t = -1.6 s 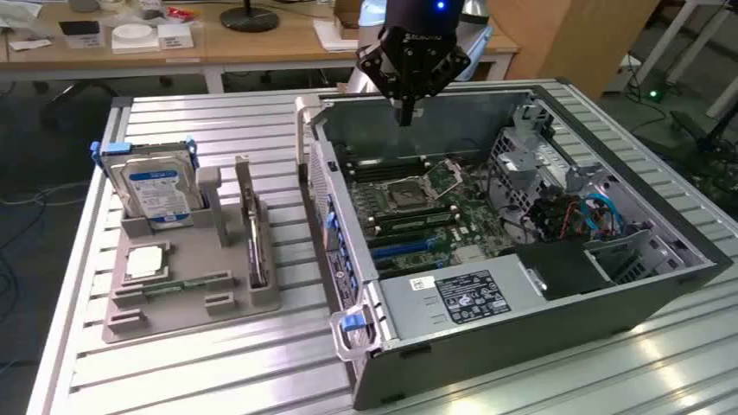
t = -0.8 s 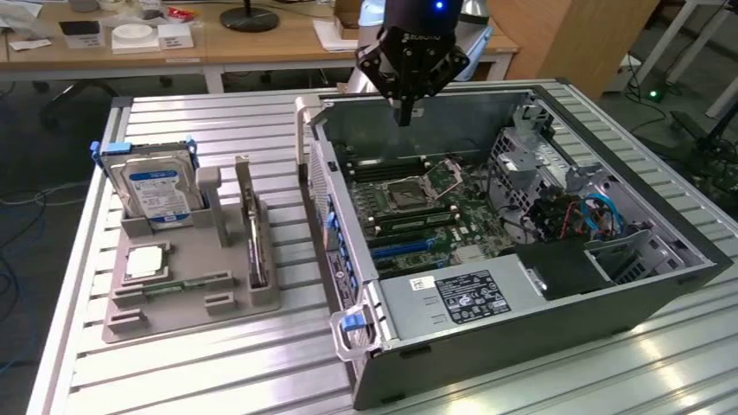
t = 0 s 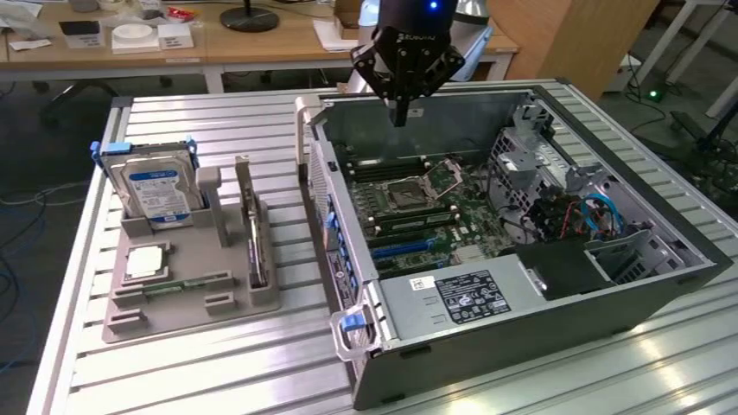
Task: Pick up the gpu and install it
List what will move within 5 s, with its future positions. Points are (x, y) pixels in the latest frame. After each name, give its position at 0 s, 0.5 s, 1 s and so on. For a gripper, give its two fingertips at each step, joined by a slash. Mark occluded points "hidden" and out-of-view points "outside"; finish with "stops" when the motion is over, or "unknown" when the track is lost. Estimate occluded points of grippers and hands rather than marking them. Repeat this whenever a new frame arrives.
gripper: (397, 122)/(397, 122) (393, 123)/(393, 123) (390, 123)/(390, 123) (387, 123)/(387, 123) (385, 123)/(385, 123) (383, 124)/(383, 124) (382, 124)/(381, 124) (380, 124)/(380, 124) (378, 124)/(377, 124) stops

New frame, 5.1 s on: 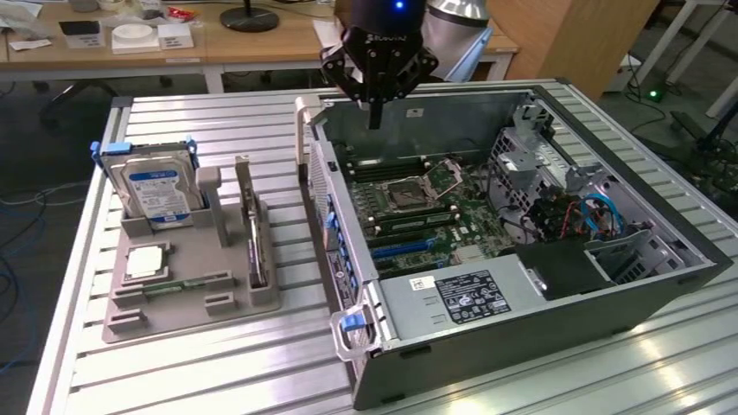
gripper: (372, 125)/(372, 125) (370, 125)/(369, 125) (367, 125)/(367, 125) (364, 126)/(364, 126) (361, 126)/(361, 126) (359, 126)/(359, 126) (357, 127)/(356, 127) (354, 127)/(354, 127) (351, 128)/(351, 128) (348, 128)/(348, 128) (345, 128)/(345, 129)

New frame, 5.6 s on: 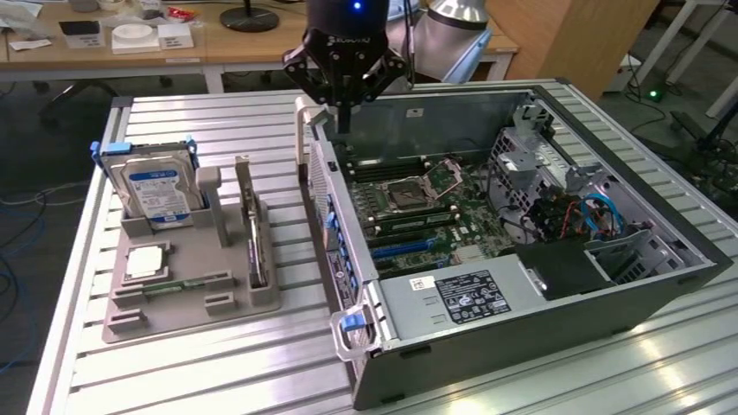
gripper: (342, 129)/(342, 129) (339, 129)/(339, 129) (336, 130)/(336, 130) (334, 130)/(333, 130) (331, 130)/(330, 131) (326, 131)/(326, 131) (317, 133)/(317, 133) (307, 134)/(307, 134) (298, 136)/(298, 136) (291, 137)/(291, 137) (284, 139)/(283, 139)

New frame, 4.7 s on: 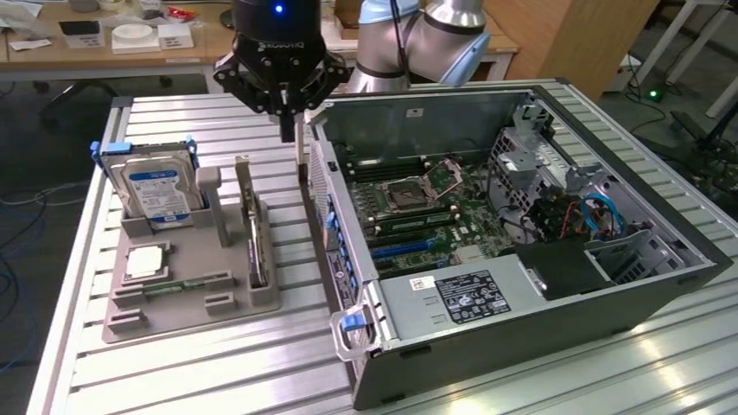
gripper: (288, 138)/(288, 138) (281, 139)/(281, 139) (275, 141)/(275, 141) (270, 143)/(269, 143) (259, 144)/(259, 144) (248, 146)/(247, 146) (238, 148)/(238, 148) (229, 151)/(229, 151) stops

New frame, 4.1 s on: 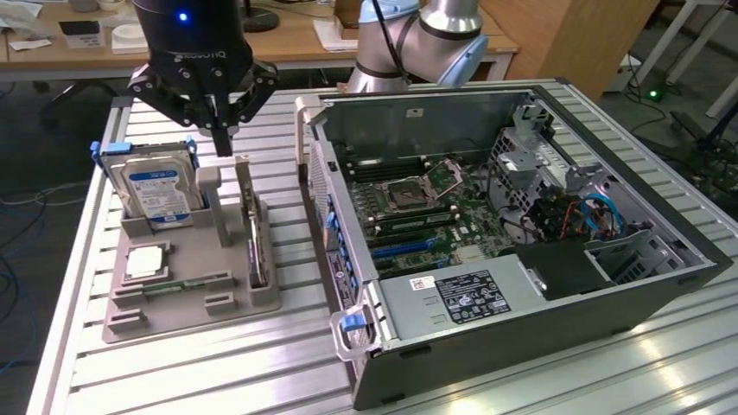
gripper: (225, 152)/(225, 152) (225, 152)/(225, 152) (225, 152)/(225, 152) (234, 151)/(216, 153) (242, 150)/(207, 153) (248, 148)/(200, 152) stops

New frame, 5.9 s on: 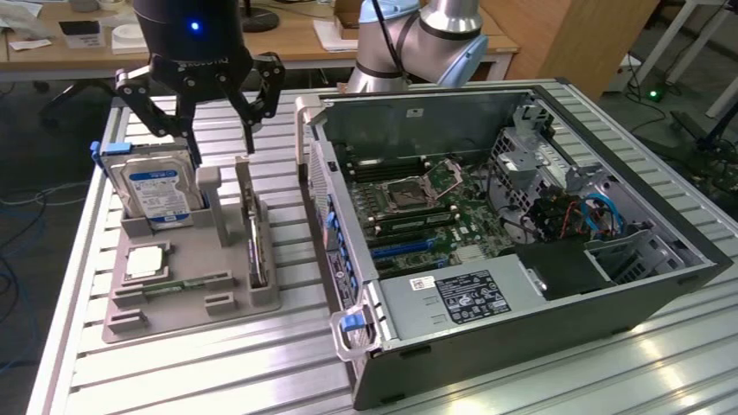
gripper: (247, 150)/(200, 159) (247, 151)/(200, 160) (247, 153)/(200, 162) (248, 154)/(201, 164) (248, 156)/(201, 165) (248, 157)/(201, 166) (248, 158)/(201, 168) (248, 159)/(202, 169) (249, 160)/(202, 170) (253, 164)/(207, 174) (255, 171)/(209, 180)

